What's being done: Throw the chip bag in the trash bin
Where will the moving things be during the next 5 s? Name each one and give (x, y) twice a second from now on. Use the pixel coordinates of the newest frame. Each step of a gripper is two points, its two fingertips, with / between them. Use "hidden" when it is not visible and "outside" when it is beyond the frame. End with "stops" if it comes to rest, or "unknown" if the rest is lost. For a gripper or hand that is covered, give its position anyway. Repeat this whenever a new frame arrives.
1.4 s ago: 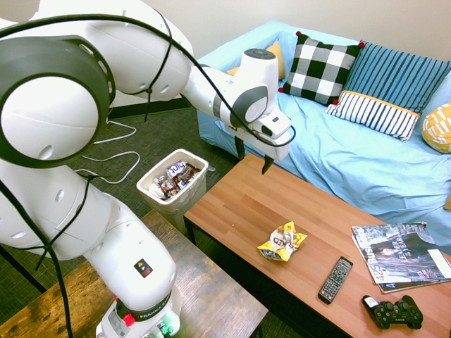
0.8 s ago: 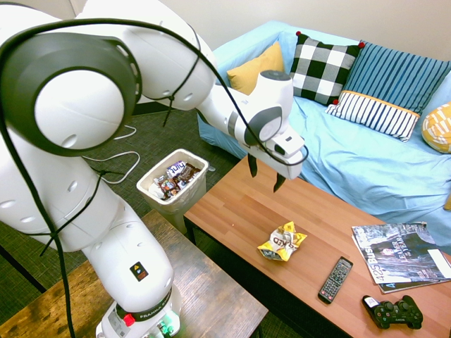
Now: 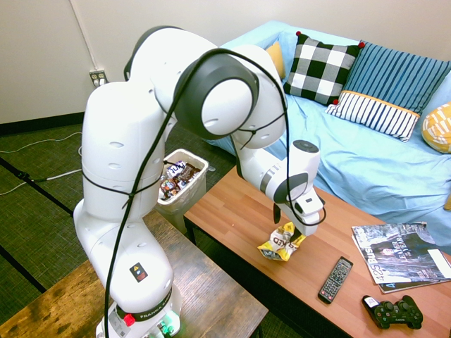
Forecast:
yellow chip bag: (283, 242) (282, 242) (281, 242) (280, 240) (280, 238) (274, 225) (244, 179) (210, 146) (173, 144) (168, 165) (169, 168)
gripper: (292, 239)/(278, 222) (293, 246)/(281, 228) (291, 243)/(279, 226) (288, 241)/(280, 229) (286, 237)/(282, 231) (286, 224)/(286, 224) (264, 173)/(264, 173) (209, 132)/(209, 132) (175, 135)/(175, 135) (170, 157)/(170, 157) (173, 160)/(170, 159)

